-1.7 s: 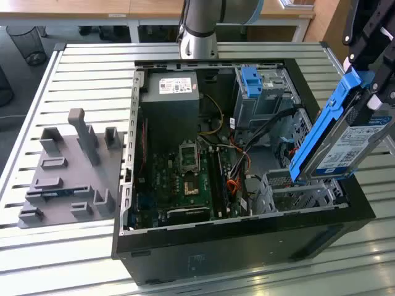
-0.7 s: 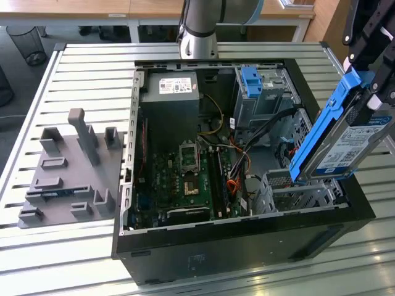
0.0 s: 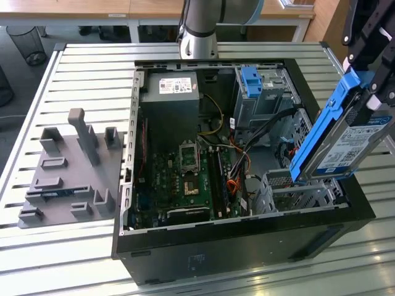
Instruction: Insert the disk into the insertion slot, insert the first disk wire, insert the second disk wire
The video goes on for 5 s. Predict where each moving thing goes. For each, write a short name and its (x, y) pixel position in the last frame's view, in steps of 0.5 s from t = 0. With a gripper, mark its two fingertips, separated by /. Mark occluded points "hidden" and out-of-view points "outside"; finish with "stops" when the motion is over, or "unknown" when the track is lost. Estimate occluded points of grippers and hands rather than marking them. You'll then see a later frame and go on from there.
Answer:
hard disk in blue caddy: (350, 132) (345, 133) (341, 134) (336, 135) (331, 137) (327, 139) (325, 141) (323, 142) (321, 143) stops
gripper: (341, 95)/(354, 111) (337, 97)/(350, 114) (329, 100)/(342, 117) (324, 104)/(335, 120) (318, 106)/(329, 123) (314, 108)/(325, 124) (311, 111)/(322, 127) (310, 113)/(321, 128) (308, 113)/(319, 129) (307, 114)/(317, 129) (305, 115)/(316, 130)

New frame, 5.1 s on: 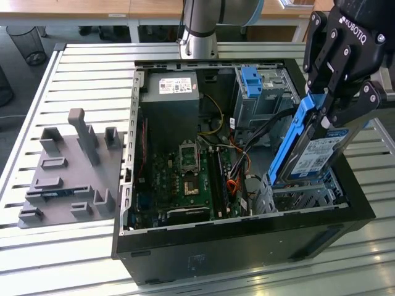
hard disk in blue caddy: (318, 144) (317, 146) (316, 147) (315, 149) (314, 151) (313, 152) (312, 153) stops
gripper: (305, 115)/(316, 130) (304, 116)/(314, 132) (303, 118)/(313, 133) (302, 120)/(312, 135) (301, 122)/(311, 137) (300, 124)/(310, 139) (300, 125)/(309, 140) stops

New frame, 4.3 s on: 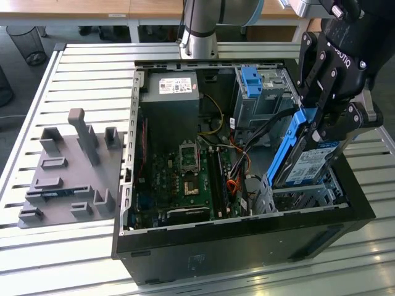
hard disk in blue caddy: (311, 155) (311, 156) (310, 156) (310, 157) (309, 158) (308, 159) (308, 160) stops
gripper: (299, 126)/(309, 141) (299, 127)/(308, 142) (299, 127)/(308, 142) (299, 128)/(308, 143) (298, 129)/(308, 144) (297, 132)/(306, 146) (297, 132)/(306, 147) stops

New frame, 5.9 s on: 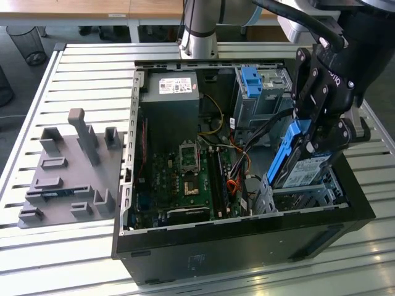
hard disk in blue caddy: (305, 163) (305, 164) (305, 165) (304, 165) (304, 166) (304, 166) (303, 167) (302, 168) (301, 170) (300, 172) (299, 174)
gripper: (295, 136)/(304, 151) (295, 137)/(304, 152) (294, 138)/(303, 153) (294, 139)/(303, 154) (294, 140)/(303, 154) (293, 140)/(302, 155) (293, 141)/(302, 156) (293, 142)/(302, 156) (293, 142)/(301, 157) (292, 145)/(300, 159) (289, 151)/(297, 165)

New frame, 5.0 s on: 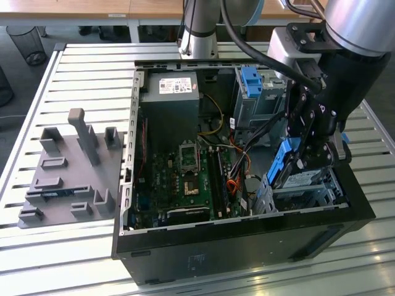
hard disk in blue caddy: (299, 174) (299, 174) (298, 175) (298, 176) (297, 177) (296, 178) (296, 179) (295, 179) (295, 180) (294, 181) (285, 196)
gripper: (289, 151)/(297, 165) (289, 151)/(297, 165) (288, 152)/(296, 166) (288, 153)/(296, 167) (287, 154)/(295, 168) (287, 156)/(295, 170) (286, 157)/(294, 171) (286, 157)/(294, 171) (286, 159)/(294, 173) (285, 160)/(293, 174) (284, 158)/(294, 176)

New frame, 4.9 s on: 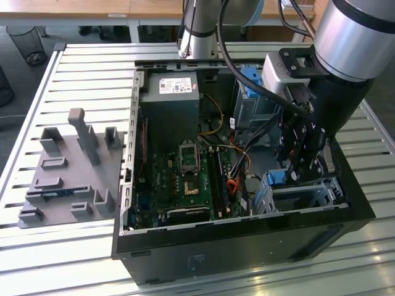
gripper: (284, 158)/(294, 176) (284, 159)/(294, 176) (285, 163)/(291, 174) (288, 169)/(288, 169) (288, 169)/(288, 169) (289, 169)/(289, 169) (289, 169)/(289, 169) (290, 168)/(290, 169) (291, 168)/(291, 168) (292, 168)/(292, 168) (298, 166)/(298, 167)

